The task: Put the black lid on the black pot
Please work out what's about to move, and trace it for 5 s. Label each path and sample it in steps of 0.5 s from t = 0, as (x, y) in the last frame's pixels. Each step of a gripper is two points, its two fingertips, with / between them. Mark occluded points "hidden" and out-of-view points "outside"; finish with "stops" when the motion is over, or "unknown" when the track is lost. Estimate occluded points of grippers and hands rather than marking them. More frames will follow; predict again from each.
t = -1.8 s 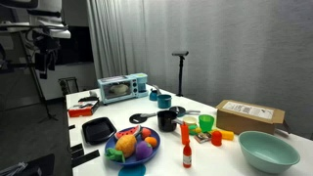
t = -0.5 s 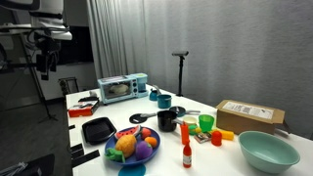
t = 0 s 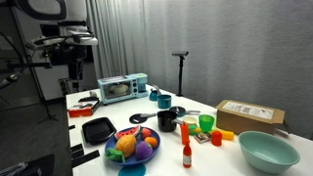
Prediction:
black lid with grey handle: (140, 118) (140, 118) (140, 118) (140, 118) (140, 118) (140, 118) (140, 118) (140, 118) (140, 118) (140, 118) (143, 110)
gripper: (75, 86)/(80, 79) (116, 91)/(114, 86) (126, 93)/(123, 88) (126, 93)/(122, 88) (136, 99)/(132, 93) (149, 109)/(144, 102) (152, 110)/(146, 105) (155, 113)/(148, 108) (155, 116)/(150, 112) (155, 117)/(152, 114) (153, 112)/(151, 111)

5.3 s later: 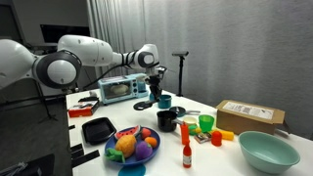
black lid with grey handle: (144, 105) (158, 98) (164, 103) (169, 109) (168, 111) (167, 113) (168, 111) (168, 112) (169, 114) (168, 115) (166, 115)
gripper: (158, 102)/(157, 101) (174, 94)/(173, 93) (187, 102)/(187, 100) (186, 112)/(187, 110) (182, 117)/(184, 115) (182, 118)/(184, 115) (183, 115)/(184, 113) (184, 116)/(185, 114) (185, 119)/(187, 117) (184, 120)/(185, 118) (182, 121)/(184, 118)

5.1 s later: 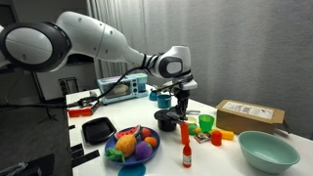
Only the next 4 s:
gripper: (182, 121)/(184, 118) (183, 120)/(185, 117) (184, 117)/(185, 115) (183, 117)/(184, 115) (184, 118)/(185, 116) (184, 120)/(185, 117) (182, 121)/(187, 115) (179, 107)/(184, 99) (168, 88)/(168, 83)

